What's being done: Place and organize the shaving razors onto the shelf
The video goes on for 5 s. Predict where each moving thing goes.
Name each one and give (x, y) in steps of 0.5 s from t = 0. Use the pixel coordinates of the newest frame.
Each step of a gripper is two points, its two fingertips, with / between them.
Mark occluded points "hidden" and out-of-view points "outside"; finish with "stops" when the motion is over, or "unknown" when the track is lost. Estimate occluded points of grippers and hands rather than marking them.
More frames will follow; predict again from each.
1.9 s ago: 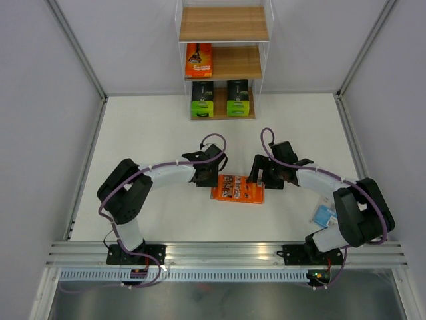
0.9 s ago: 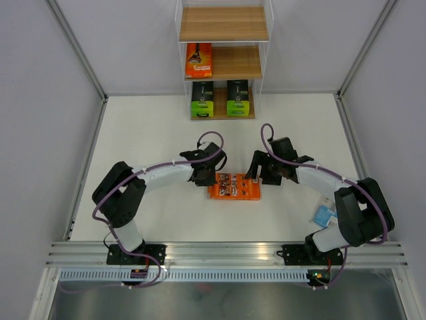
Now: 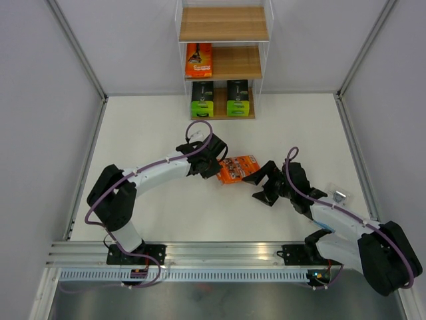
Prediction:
orange razor box: (238, 169) (239, 169) (238, 169) (240, 166) (243, 167) (245, 167) (230, 158) (226, 161) (226, 160) (238, 156) (249, 161)
robot's left gripper: (216, 172)/(216, 172) (219, 172)/(219, 172) (217, 177)/(217, 177) (221, 179)/(221, 179) (228, 185)/(228, 185) (218, 180)/(232, 177) (196, 166)/(210, 161) (208, 145)/(219, 142) (214, 140)/(221, 140) (204, 141)/(216, 137) (223, 145)/(237, 140)
robot's right gripper: (243, 180)/(252, 194) (244, 169)/(248, 188) (241, 164)/(244, 182) (242, 165)/(245, 175) (243, 162)/(245, 165) (246, 162)/(249, 165) (230, 155)/(234, 156) (226, 157)/(229, 157) (226, 157)/(228, 157) (238, 151)/(243, 151) (247, 160)/(252, 158)

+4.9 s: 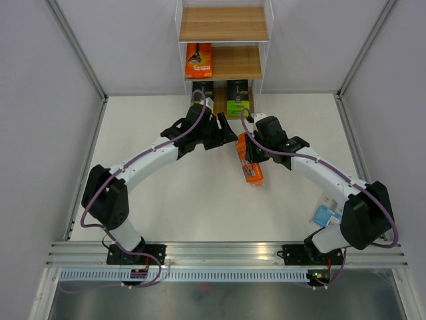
orange razor box: (250, 159) (248, 170) (247, 174) (246, 179) (244, 181) (241, 182) (238, 183) (234, 186) (235, 187) (234, 187) (238, 185)
robot's left gripper: (223, 143)/(236, 138) (225, 150)/(238, 145) (228, 156)/(242, 151) (229, 157)/(241, 153) (229, 160)/(237, 157) (226, 163)/(235, 160) (217, 169)/(229, 164) (219, 169)/(231, 162) (227, 170)/(234, 166) (225, 170)/(231, 167) (224, 177)/(228, 175)
robot's right gripper: (246, 157)/(251, 156) (245, 168)/(250, 167) (242, 170)/(247, 169) (241, 173)/(246, 172) (238, 174)/(247, 172) (236, 180)/(241, 180) (234, 179)/(239, 178) (230, 181)/(235, 180) (228, 182)/(238, 181) (248, 169)/(266, 174) (251, 182)/(267, 189)

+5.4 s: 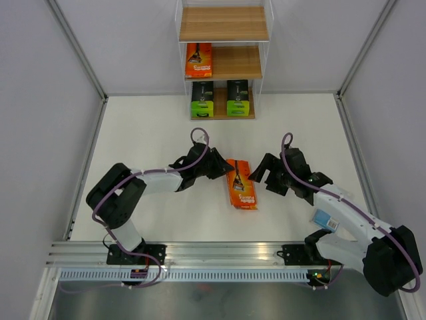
orange razor box: (241, 184) (237, 156) (242, 143) (247, 130) (248, 108) (246, 82) (240, 67) (232, 62) (231, 65) (230, 62) (229, 58)
robot's left gripper: (230, 169)/(233, 167) (222, 145)/(225, 143) (228, 129)/(230, 127) (232, 123)/(234, 120) (212, 114)/(218, 104) (190, 119)/(199, 110) (183, 127)/(194, 120) (182, 129)/(193, 123) stops
robot's right gripper: (249, 178)/(266, 187) (253, 173)/(265, 183) (248, 154)/(256, 163) (252, 144)/(253, 146) (256, 118)/(258, 121) (248, 93)/(250, 97) (242, 73)/(243, 77) (233, 61)/(234, 75) (233, 69)/(237, 85) (235, 77)/(236, 82) (232, 68)/(233, 73)

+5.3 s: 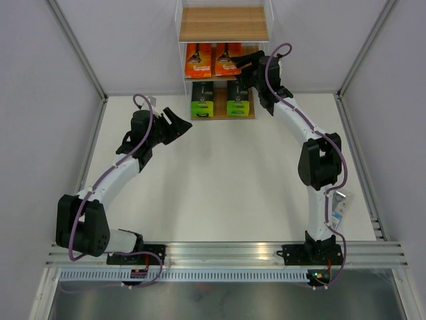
robot's left gripper: (180, 131)/(191, 124) (180, 131)/(190, 124) (180, 131)/(190, 124) (179, 131)/(190, 124) (179, 132)/(189, 125) (178, 134)/(188, 127) (178, 135)/(188, 128) (185, 136)/(196, 130) (216, 156)/(228, 155) (214, 162)/(226, 162) (211, 166)/(224, 165)
robot's right gripper: (232, 59)/(236, 74) (234, 70)/(241, 83) (235, 81)/(242, 92) (235, 74)/(237, 80) (233, 78)/(233, 78) (238, 74)/(238, 74) (241, 65)/(245, 76) (257, 112)/(269, 126) (328, 171)/(344, 192) (336, 188)/(350, 208) (329, 190)/(342, 209)

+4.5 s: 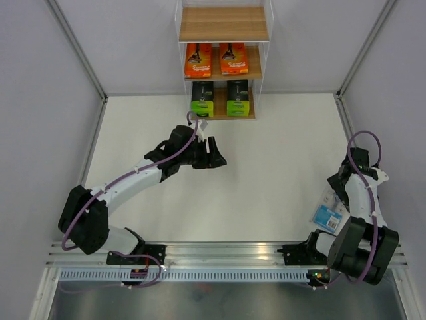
blue razor blister pack: (331, 207) (331, 207) (330, 203) (308, 172) (275, 122) (239, 47) (231, 17) (233, 9) (233, 15) (236, 15) (236, 27)
robot's left gripper: (213, 163)/(226, 162) (211, 166)/(224, 166) (212, 167)/(225, 167) (211, 166)/(223, 166) (206, 163)/(219, 162) (190, 159)/(203, 157) (185, 158)/(198, 154) (181, 156)/(194, 152) (178, 156)/(191, 151) stops
robot's right gripper: (335, 189)/(348, 209) (328, 191)/(341, 209) (328, 193)/(336, 205) (308, 180)/(308, 180) (283, 129)/(283, 129) (244, 47)/(244, 47) (236, 14)/(236, 14) (232, 7)/(232, 7) (236, 15)/(236, 15) (238, 13)/(239, 16) (237, 13)/(239, 18)

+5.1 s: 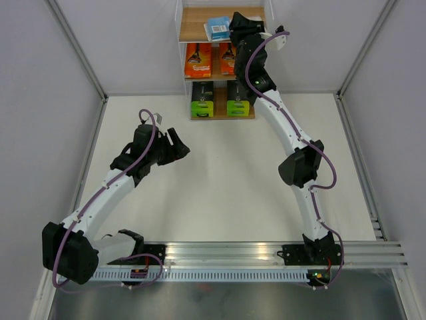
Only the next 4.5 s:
robot's left gripper: (175, 155)/(188, 150) (175, 153)/(189, 148) (184, 89)/(200, 87) (215, 38)/(232, 39) (225, 40)/(241, 41) (224, 33)/(243, 34) (213, 22)/(232, 22) (197, 41)/(219, 42) (151, 123)/(174, 123) (138, 174)/(158, 168)
robot's right gripper: (237, 12)/(239, 19) (228, 10)/(235, 20) (257, 9)/(277, 20) (296, 74)/(319, 82) (289, 91)/(310, 98) (286, 94)/(306, 102) (283, 96)/(303, 104) (284, 97)/(305, 103) (290, 128)/(311, 131) (285, 157)/(301, 162)

